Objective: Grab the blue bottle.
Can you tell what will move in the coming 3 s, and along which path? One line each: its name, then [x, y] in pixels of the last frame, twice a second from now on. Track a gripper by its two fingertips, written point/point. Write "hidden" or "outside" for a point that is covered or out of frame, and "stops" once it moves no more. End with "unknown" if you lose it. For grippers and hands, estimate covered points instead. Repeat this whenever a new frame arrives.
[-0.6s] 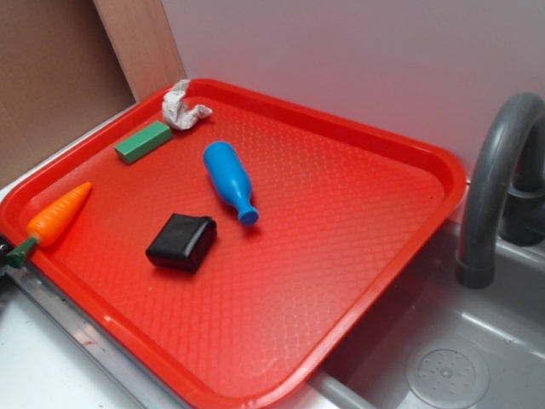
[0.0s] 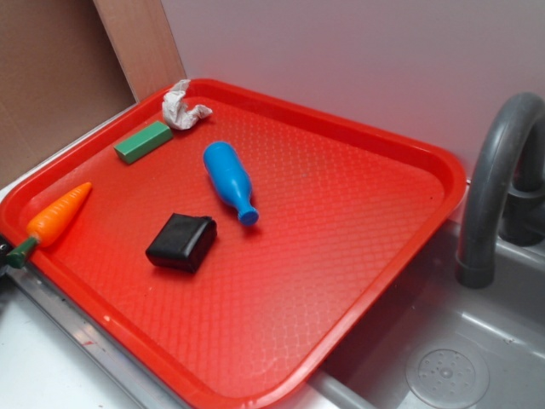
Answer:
robot's right gripper: outside outside/[9, 16] [126, 10]/[105, 51] [185, 59]/[136, 90] [222, 115]/[163, 137] [242, 153]/[188, 172] [234, 155]/[193, 173]

